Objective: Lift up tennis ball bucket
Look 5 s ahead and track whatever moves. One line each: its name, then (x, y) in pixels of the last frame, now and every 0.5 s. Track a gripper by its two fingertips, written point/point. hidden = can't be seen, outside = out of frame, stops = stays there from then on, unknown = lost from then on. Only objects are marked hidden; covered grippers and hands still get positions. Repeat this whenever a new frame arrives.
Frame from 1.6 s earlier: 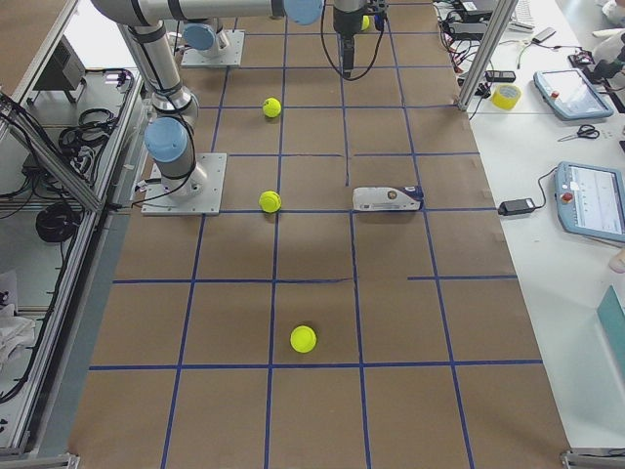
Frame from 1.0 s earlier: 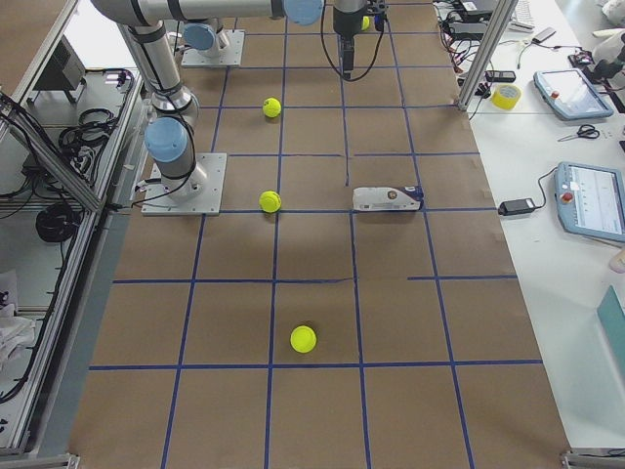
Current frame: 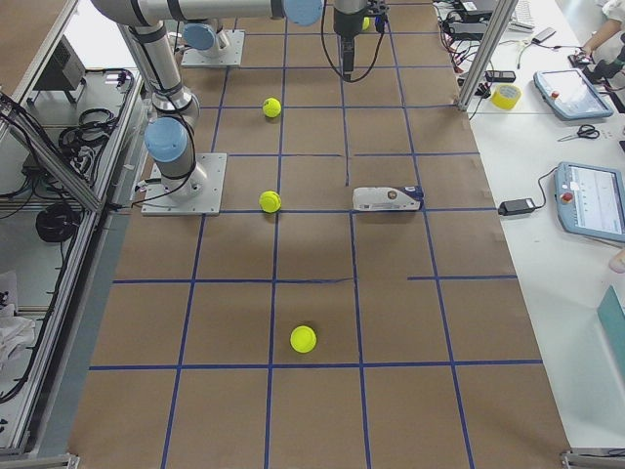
white and blue tennis ball can: (388, 198) (388, 198) (388, 198) (388, 198) (388, 198) (388, 198) (388, 198) (389, 192) (387, 155) (380, 119) (368, 88)
robot's right gripper: (346, 59)/(347, 79) (346, 58)/(348, 78) (360, 73)/(359, 93) (382, 136)/(381, 156) (386, 175)/(386, 195) (389, 188)/(390, 208) (388, 192)/(389, 212) (388, 196)/(390, 208) (389, 166)/(393, 178) (377, 113)/(387, 122) (361, 86)/(374, 91)

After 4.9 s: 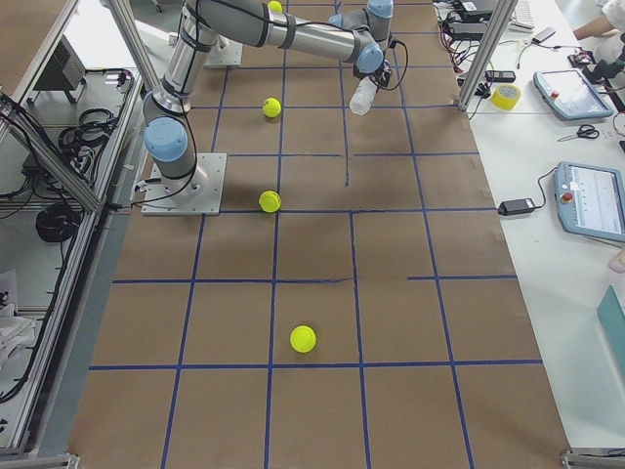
white and blue tennis ball can: (369, 89) (362, 84) (356, 79) stops
robot's left gripper: outside outside outside outside outside outside outside/(352, 7) (355, 27)/(358, 32) (357, 43)/(361, 44) (353, 53)/(358, 54) (351, 59)/(355, 59)
robot's right gripper: (363, 89)/(376, 94) (347, 78)/(362, 79) (342, 77)/(363, 77) (343, 78)/(364, 79) (353, 64)/(376, 66) (372, 57)/(397, 61) (372, 62)/(390, 75) (347, 65)/(349, 84) (340, 56)/(340, 75) stops

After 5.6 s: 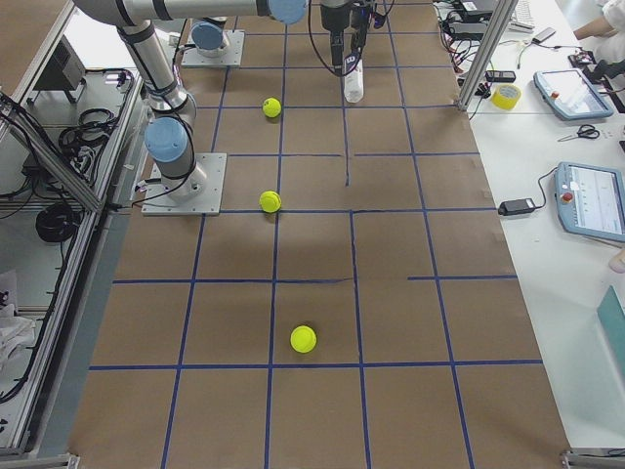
white and blue tennis ball can: (353, 77) (360, 68) (366, 59) (373, 49) (379, 42) (378, 49) (377, 56) stops
robot's left gripper: (352, 61)/(357, 60) (353, 64)/(355, 64) (368, 48)/(369, 48) (383, 27)/(383, 27) (386, 26)/(386, 26) (387, 36)/(387, 36) (384, 43)/(384, 43) (381, 42)/(383, 48) (378, 23)/(381, 35) outside/(370, 1) outside

